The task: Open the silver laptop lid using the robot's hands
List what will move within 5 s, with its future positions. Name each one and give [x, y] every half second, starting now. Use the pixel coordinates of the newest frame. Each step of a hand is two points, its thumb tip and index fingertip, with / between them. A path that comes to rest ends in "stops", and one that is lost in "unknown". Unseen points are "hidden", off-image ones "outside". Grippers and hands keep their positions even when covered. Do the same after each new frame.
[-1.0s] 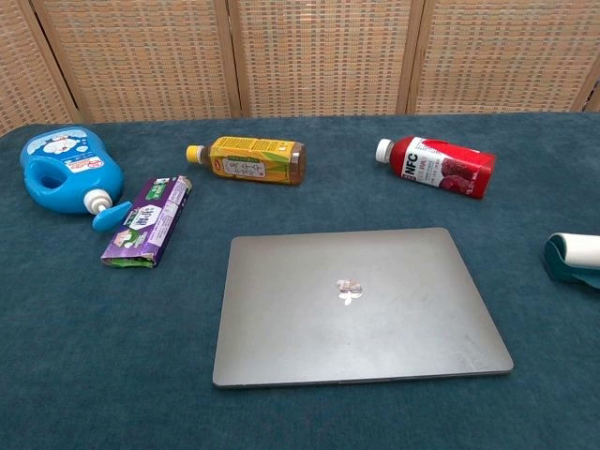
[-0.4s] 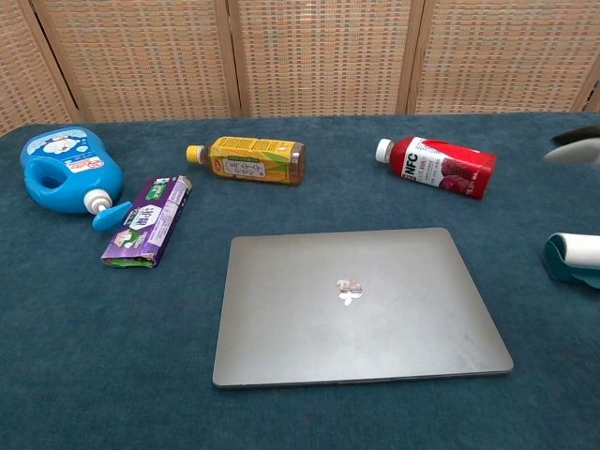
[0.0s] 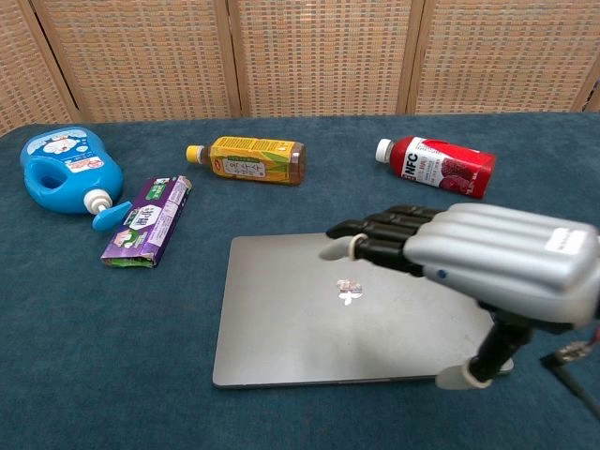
silver laptop: [354, 304] [354, 304] [354, 304] [353, 301] [349, 283] [349, 246] [349, 223] [348, 208] [349, 204] [349, 200] [347, 197]
left robot hand: outside outside outside outside outside outside outside outside outside [72, 184]/[157, 169] [174, 208]/[238, 216]
right robot hand: [439, 380]/[322, 255] [361, 393]/[262, 290] [357, 388]/[265, 296] [351, 384]/[263, 297] [339, 346]/[262, 268] [338, 259]/[268, 187] [343, 218]/[293, 163] [338, 172]/[302, 125] [340, 158]/[314, 117] [340, 151]/[315, 116] [339, 146]/[315, 114]

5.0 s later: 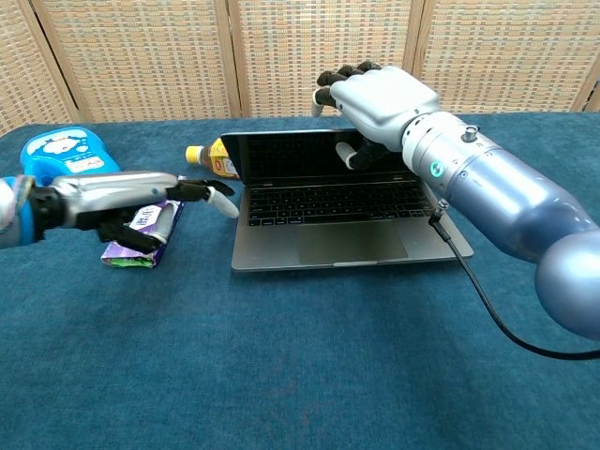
silver laptop: [347, 197] [347, 196] [347, 193] [345, 182] [345, 175] [346, 170] [346, 168] [344, 168] stops
left robot hand: [171, 206]/[235, 214] [211, 233]/[266, 246] [225, 248]/[276, 262] [227, 247]/[277, 262] [228, 247]/[278, 262] [229, 247]/[279, 261] [231, 248]/[281, 260] [224, 246]/[276, 256] [192, 229]/[250, 219] [116, 253]/[170, 140] outside
right robot hand: [339, 146]/[315, 113] [338, 145]/[312, 113] [341, 133]/[315, 99] [362, 104]/[338, 70] [394, 80]/[373, 47] [418, 66]/[399, 33] [415, 58]/[397, 25] [415, 49]/[394, 15] [464, 32]/[450, 1] [583, 87]/[598, 5] outside

